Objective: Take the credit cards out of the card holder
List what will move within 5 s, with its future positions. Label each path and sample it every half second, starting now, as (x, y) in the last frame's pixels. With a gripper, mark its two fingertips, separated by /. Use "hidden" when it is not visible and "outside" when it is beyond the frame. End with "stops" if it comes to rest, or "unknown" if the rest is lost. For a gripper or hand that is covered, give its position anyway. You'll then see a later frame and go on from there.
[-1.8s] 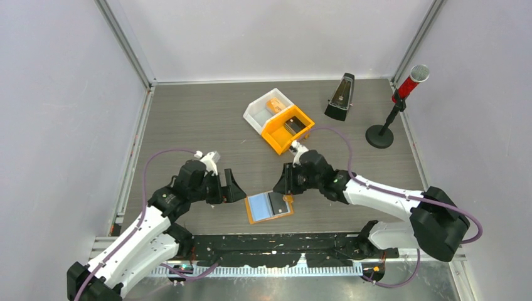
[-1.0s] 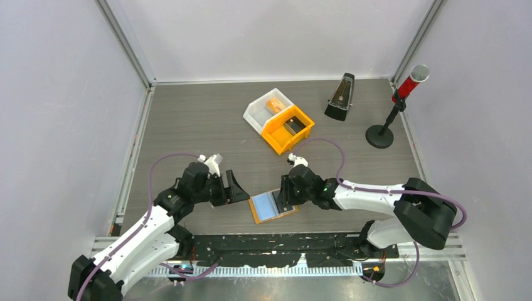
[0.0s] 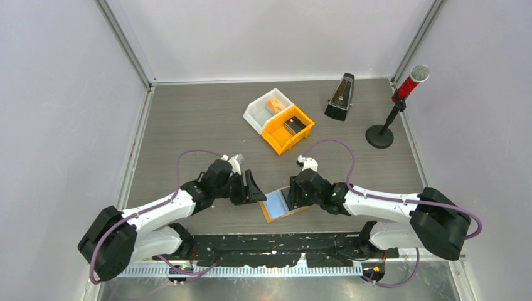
robot's left gripper: (256, 200)/(266, 197) (271, 200)/(278, 198) (264, 205)/(271, 204) (259, 202)/(266, 201) (269, 202)/(276, 200) stops

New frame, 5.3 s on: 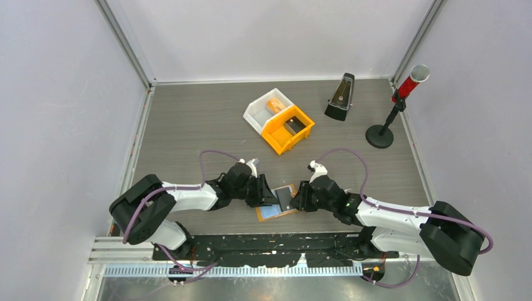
black credit card: (284, 199) (283, 199) (282, 200) (282, 200) (281, 200) (278, 199) (267, 197) (266, 201) (271, 209) (274, 214) (274, 216)
robot's left gripper: (272, 203)/(278, 201) (272, 203)/(278, 202) (274, 203)/(278, 202) (276, 202)/(277, 202) (275, 202)/(276, 202) (272, 201)/(272, 201) (262, 200)/(263, 200) (257, 196)/(257, 196) (264, 211)/(264, 211) (267, 214)/(268, 214) (267, 214)/(268, 215)
robot's right gripper: (291, 202)/(296, 202) (289, 204)/(292, 204) (290, 205)/(292, 205) (290, 205)/(292, 205) (290, 205)/(291, 205) (290, 205)/(292, 205) (292, 205)/(293, 205) (287, 198)/(291, 196) (278, 207)/(283, 197) (277, 213)/(282, 203) (277, 211)/(282, 201)

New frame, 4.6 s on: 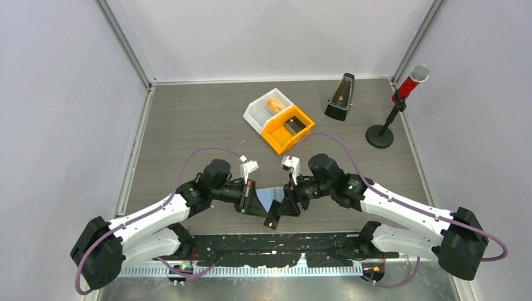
black credit card: (274, 215) (274, 217) (273, 219) (273, 216) (273, 199) (283, 150) (289, 127) (292, 125) stops
robot's left gripper: (267, 214)/(268, 214) (267, 215)/(267, 215) (266, 217)/(266, 217) (263, 213)/(265, 215) (241, 187)/(259, 194) (214, 182)/(234, 190) (201, 187)/(224, 194) (198, 187)/(221, 194) stops
robot's right gripper: (277, 213)/(281, 204) (278, 211)/(282, 201) (276, 213)/(279, 203) (277, 208)/(277, 208) (278, 193)/(278, 193) (287, 141)/(288, 141) (297, 118)/(298, 119) (298, 119)/(299, 120) (301, 120)/(301, 121) (300, 118)/(302, 121) (304, 118)/(308, 123)

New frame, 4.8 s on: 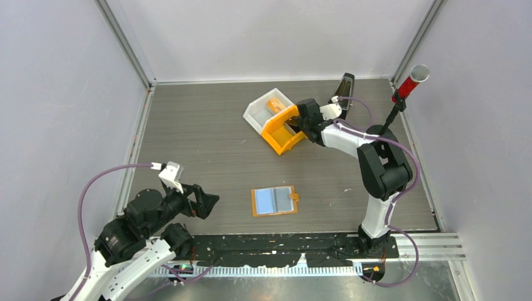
robot's left gripper: (197, 187)/(219, 195) (197, 187)/(219, 195) (205, 188)/(226, 195) (230, 198)/(248, 200) (242, 196)/(256, 195) (246, 200)/(259, 199) (251, 201)/(261, 200) (253, 203)/(261, 203) (255, 206)/(262, 206) stops
robot's right gripper: (301, 117)/(305, 122) (307, 116)/(311, 121) (298, 125)/(306, 129) (284, 177)/(293, 177) (289, 202)/(294, 201) (291, 202)/(295, 202) (292, 203)/(296, 203) (293, 201)/(294, 201) (293, 199)/(294, 199) (284, 192)/(285, 192) (280, 195)/(280, 194)

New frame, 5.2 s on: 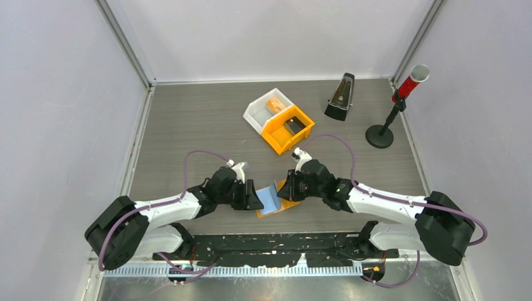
robot's right gripper: (278, 194)/(279, 194) (273, 195)/(273, 195) (271, 195)/(272, 195) (269, 197)/(270, 197) (269, 198)/(269, 198) (288, 196)/(293, 196) (284, 190)/(287, 189) (272, 195)/(275, 195) stops

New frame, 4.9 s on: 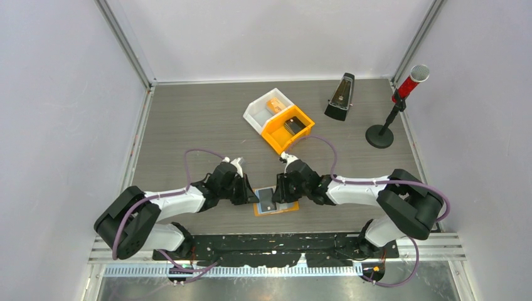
black credit card: (267, 200) (267, 200) (268, 199) (270, 199) (278, 196) (280, 192) (280, 186) (280, 186) (280, 189) (280, 196) (280, 204)
robot's left gripper: (257, 200)/(258, 199) (258, 199)/(259, 199) (258, 199)/(259, 199) (258, 199)/(259, 199) (258, 198)/(259, 198) (256, 198)/(260, 198) (261, 193)/(270, 191) (270, 190)/(275, 187) (276, 189)/(276, 189) (275, 198)/(275, 198) (276, 207)/(276, 207)
robot's right gripper: (273, 199)/(277, 198) (273, 198)/(276, 198) (273, 198)/(275, 198) (276, 197)/(277, 198) (285, 193)/(285, 193) (289, 192)/(289, 192) (287, 185)/(287, 185) (285, 185)/(285, 185) (287, 189)/(288, 189) (288, 180)/(293, 176) (284, 188)/(287, 184)

